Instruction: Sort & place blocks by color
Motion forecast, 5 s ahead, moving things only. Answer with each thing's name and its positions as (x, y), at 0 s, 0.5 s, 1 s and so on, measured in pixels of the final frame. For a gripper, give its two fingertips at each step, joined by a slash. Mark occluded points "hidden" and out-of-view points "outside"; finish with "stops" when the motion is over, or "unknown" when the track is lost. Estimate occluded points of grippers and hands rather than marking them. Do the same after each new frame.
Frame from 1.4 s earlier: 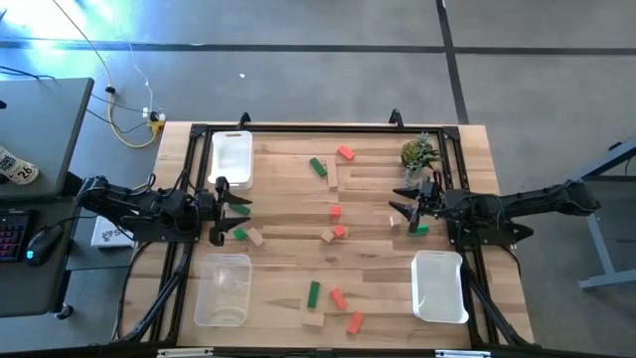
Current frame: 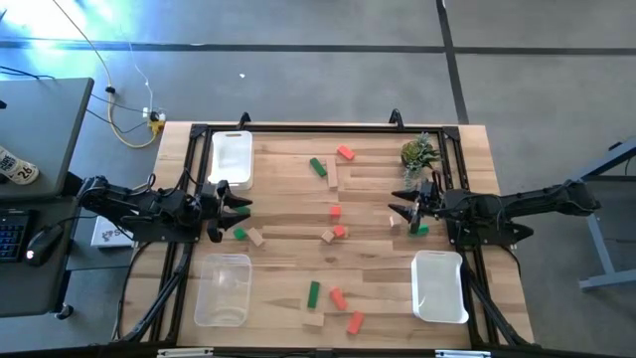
robot's left gripper: (252, 204)/(251, 215) (252, 200)/(251, 211) (252, 200)/(251, 211) (252, 200)/(251, 212) (252, 200)/(251, 212) (252, 200)/(251, 212) (252, 199)/(251, 211) (252, 199)/(251, 211) (250, 195)/(251, 208) (241, 181)/(244, 195) (249, 186)/(252, 200)
robot's right gripper: (388, 205)/(391, 195) (393, 202)/(391, 193) (394, 194)/(394, 185) (394, 201)/(403, 197) (391, 216)/(402, 213) (391, 222)/(403, 218) (391, 222)/(404, 219) (391, 222)/(400, 220) (384, 223)/(390, 220) (375, 222)/(381, 218) (399, 238)/(407, 234)

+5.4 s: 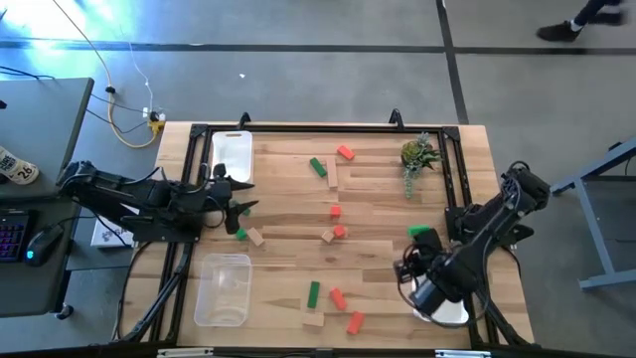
robot's left gripper: (255, 187)/(259, 201) (260, 190)/(263, 203) (260, 192)/(264, 205) (258, 202)/(260, 216) (254, 210)/(257, 222) (245, 210)/(250, 221) (237, 219)/(243, 229) (235, 224)/(241, 235) stops
robot's right gripper: (415, 257)/(423, 255) (433, 282)/(442, 280) (435, 290)/(443, 288) (432, 293)/(441, 292) (426, 294)/(435, 293) (417, 288)/(432, 285) (415, 280)/(430, 277) (413, 275)/(427, 272) (415, 272)/(429, 268) (414, 272)/(429, 268) (411, 270)/(425, 265)

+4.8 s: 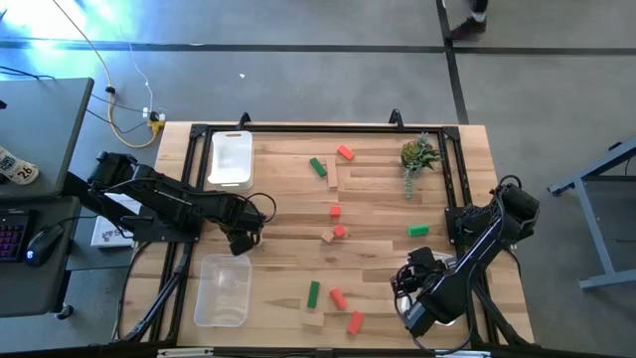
robot's left gripper: (236, 226)/(238, 232) (246, 222)/(248, 228) (267, 202)/(269, 209) (265, 172)/(269, 178) (250, 157)/(256, 161) (235, 153)/(240, 156) (230, 154)/(236, 157) (232, 158)/(238, 161) (229, 157)/(239, 161) (230, 156)/(240, 161) (236, 151)/(245, 156)
robot's right gripper: (411, 270)/(425, 265) (407, 266)/(421, 261) (388, 243)/(402, 236) (380, 210)/(390, 199) (359, 195)/(367, 184) (342, 181)/(352, 172) (338, 193)/(347, 186) (334, 209)/(341, 199) (333, 208)/(341, 199) (332, 207)/(341, 198) (334, 211)/(340, 200)

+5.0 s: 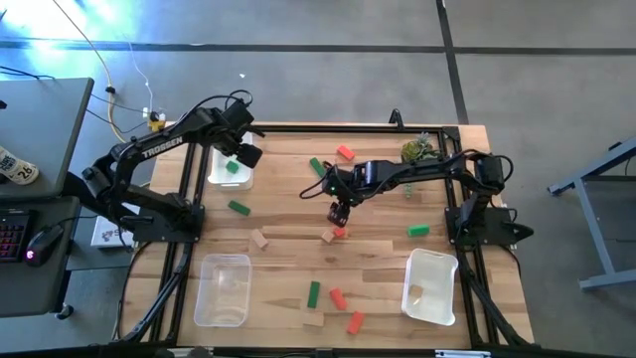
red cube: hidden (335, 212) (335, 212) (335, 212) (332, 207) (312, 191) (297, 182) (292, 185) (290, 188) stops
robot's left gripper: (236, 151)/(245, 156) (241, 156)/(250, 162) (242, 158)/(252, 163) (243, 156)/(252, 162) (244, 155)/(252, 163) (266, 160)/(269, 170) (276, 166)/(277, 177) (280, 179)/(279, 190) (288, 182)/(287, 192) stops
robot's right gripper: (334, 211)/(340, 200) (336, 217)/(336, 204) (336, 218)/(336, 205) (337, 216)/(337, 210) (333, 210)/(334, 204) (312, 194)/(315, 189) (296, 185)/(298, 180) (291, 193)/(292, 188) (290, 195)/(291, 189) stops

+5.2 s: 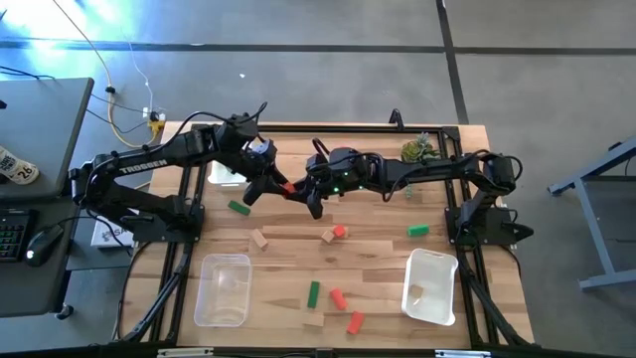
red cube: (288, 189) (283, 190) (264, 202) (248, 210) hidden hidden hidden hidden hidden (225, 274) (225, 274)
robot's left gripper: (289, 186)/(288, 191) (286, 186)/(285, 192) (264, 198)/(264, 204) (244, 211)/(246, 217) (225, 241)/(228, 247) (222, 259)/(227, 264) (227, 266)/(232, 271) (225, 269)/(233, 276) (224, 272)/(234, 281) (241, 228)/(252, 235) (248, 192)/(258, 200)
robot's right gripper: (286, 196)/(288, 191) (287, 194)/(292, 184) (294, 178)/(301, 167) (308, 156)/(318, 148) (315, 162)/(324, 153) (315, 164)/(324, 154) (318, 168)/(327, 157) (321, 168)/(329, 157) (322, 165)/(332, 155) (323, 164)/(333, 155) (329, 164)/(340, 157)

